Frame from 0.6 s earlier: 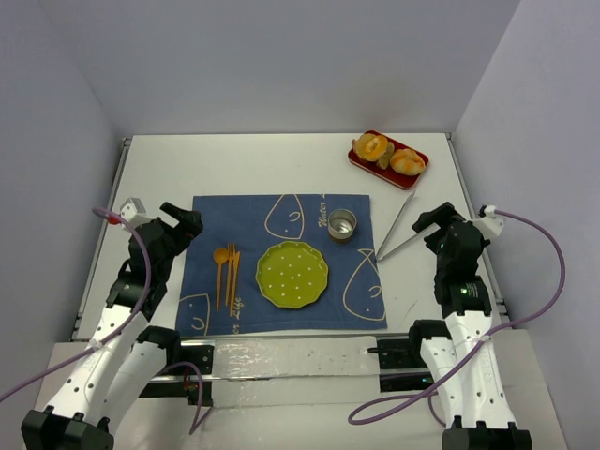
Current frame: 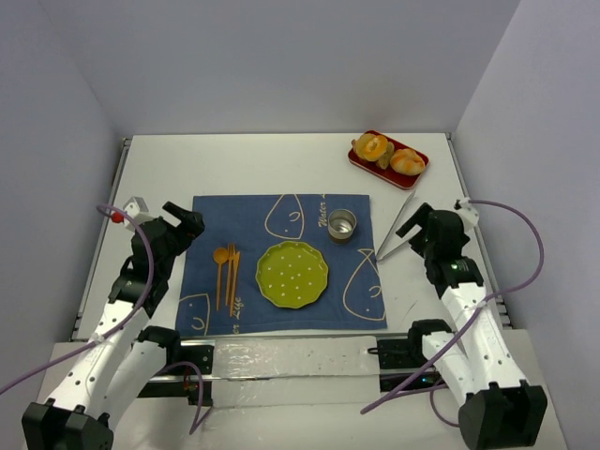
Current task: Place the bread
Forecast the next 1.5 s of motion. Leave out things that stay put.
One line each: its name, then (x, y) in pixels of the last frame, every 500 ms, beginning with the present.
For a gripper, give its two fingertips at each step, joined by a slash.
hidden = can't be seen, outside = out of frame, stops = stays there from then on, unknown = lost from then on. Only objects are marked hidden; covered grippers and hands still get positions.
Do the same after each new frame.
robot's right gripper: (405, 226)/(430, 246) (395, 234)/(420, 253) (387, 228)/(412, 246) (385, 231)/(410, 247)

